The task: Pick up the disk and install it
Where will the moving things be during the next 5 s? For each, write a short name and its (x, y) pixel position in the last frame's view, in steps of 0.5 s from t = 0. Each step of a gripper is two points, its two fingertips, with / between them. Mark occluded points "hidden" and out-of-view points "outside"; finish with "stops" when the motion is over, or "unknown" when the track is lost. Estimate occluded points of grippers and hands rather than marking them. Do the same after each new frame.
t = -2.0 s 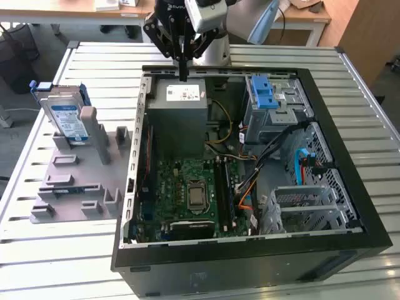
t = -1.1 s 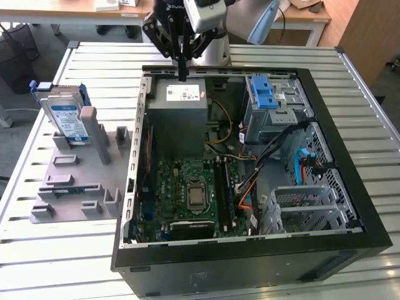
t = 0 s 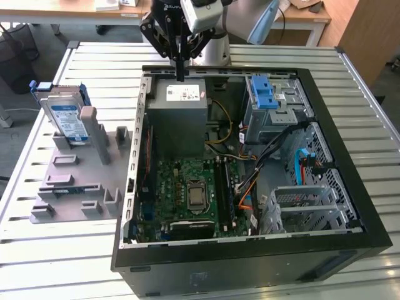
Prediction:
black robot gripper: (179, 81)/(182, 81) (178, 81)/(181, 81) (177, 81)/(180, 81) (176, 81)/(179, 81) (175, 81)/(179, 81) (174, 81)/(178, 81) (173, 81)/(177, 81) (172, 81)/(175, 81) (169, 81)/(173, 81) (167, 81)/(171, 81) (165, 81)/(169, 81)

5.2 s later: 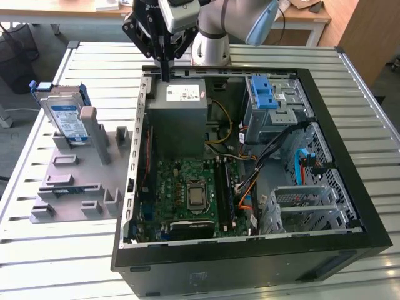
black robot gripper: (164, 81)/(168, 81) (162, 81)/(166, 81) (160, 81)/(163, 81) (157, 80)/(161, 80) (155, 80)/(159, 80) (153, 80)/(157, 80) (151, 80)/(154, 80) (148, 79)/(152, 79) (146, 79)/(150, 79) (144, 79)/(148, 79) (142, 78)/(146, 78)

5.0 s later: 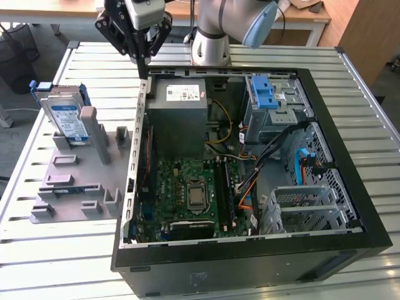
black robot gripper: (142, 78)/(146, 78) (139, 77)/(143, 77) (136, 77)/(139, 77) (133, 76)/(137, 76) (131, 76)/(135, 76) (129, 75)/(132, 75) (126, 75)/(130, 75) (124, 74)/(128, 74) (122, 74)/(126, 74) (119, 73)/(123, 73) (117, 73)/(121, 73)

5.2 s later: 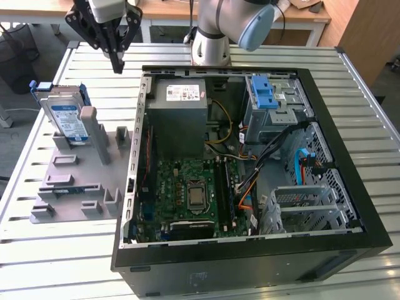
black robot gripper: (116, 73)/(120, 73) (114, 72)/(118, 72) (112, 72)/(116, 72) (110, 71)/(114, 71) (109, 71)/(112, 71) (107, 70)/(111, 70) (105, 69)/(109, 69) (103, 69)/(107, 69) (102, 68)/(105, 68) (100, 68)/(103, 68) (98, 67)/(102, 67)

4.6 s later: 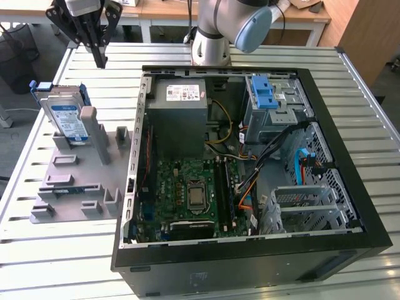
black robot gripper: (99, 67)/(103, 67) (98, 67)/(101, 67) (96, 66)/(99, 66) (94, 64)/(97, 64) (92, 64)/(95, 64) (91, 64)/(94, 64) (91, 64)/(94, 64) (85, 64)/(89, 64) (81, 64)/(85, 64) (77, 65)/(81, 65) (73, 65)/(76, 65)

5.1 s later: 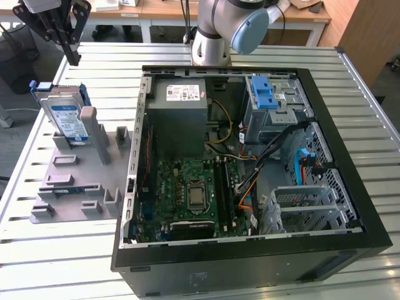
black robot gripper: (72, 65)/(76, 65) (68, 65)/(72, 65) (64, 65)/(68, 65) (60, 65)/(64, 65) (54, 65)/(58, 65) (49, 65)/(52, 65) (43, 65)/(47, 65) (38, 65)/(42, 65) (33, 66)/(37, 66) (29, 67)/(33, 67) (29, 67)/(33, 67)

